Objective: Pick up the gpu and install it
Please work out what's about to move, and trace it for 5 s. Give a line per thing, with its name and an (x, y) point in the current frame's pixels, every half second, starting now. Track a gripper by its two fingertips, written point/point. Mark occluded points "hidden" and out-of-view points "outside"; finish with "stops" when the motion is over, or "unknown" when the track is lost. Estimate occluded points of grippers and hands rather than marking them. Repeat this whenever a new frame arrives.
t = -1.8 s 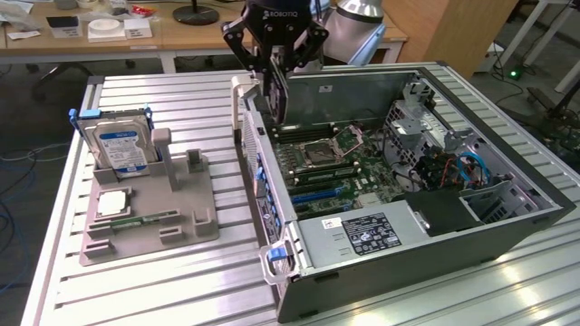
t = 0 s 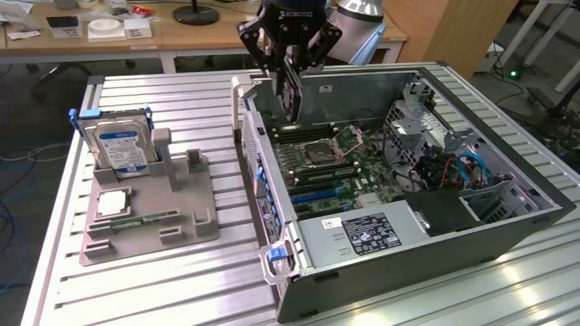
graphics card: (291, 86) (294, 86) (298, 85) (302, 85) (306, 85) (310, 85) (314, 85) (318, 84) (322, 84) (326, 84) (330, 84)
gripper: (289, 91)/(278, 92) (293, 91)/(281, 92) (297, 91)/(285, 92) (301, 91)/(289, 91) (304, 90)/(293, 91) (308, 90)/(296, 91) (312, 90)/(300, 90) (315, 89)/(304, 90) (319, 89)/(308, 90) (322, 89)/(312, 90) (327, 88)/(316, 89)

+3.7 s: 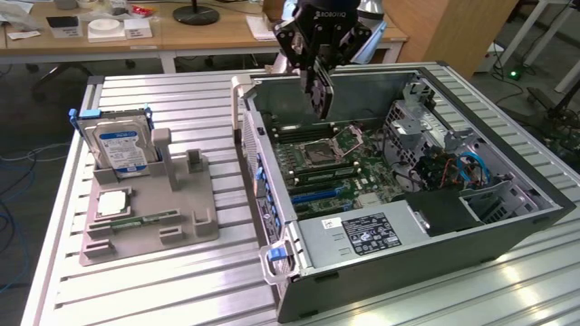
graphics card: (320, 84) (324, 84) (328, 84) (332, 84) (336, 83) (339, 83) (343, 82) (346, 82) (350, 82) (354, 81) (358, 81)
gripper: (317, 89)/(306, 90) (320, 89)/(309, 90) (324, 89)/(313, 89) (329, 88)/(318, 89) (332, 88)/(321, 89) (335, 88)/(325, 88) (339, 87)/(328, 88) (342, 87)/(331, 88) (346, 87)/(335, 88) (350, 86)/(340, 87) (354, 86)/(344, 87)

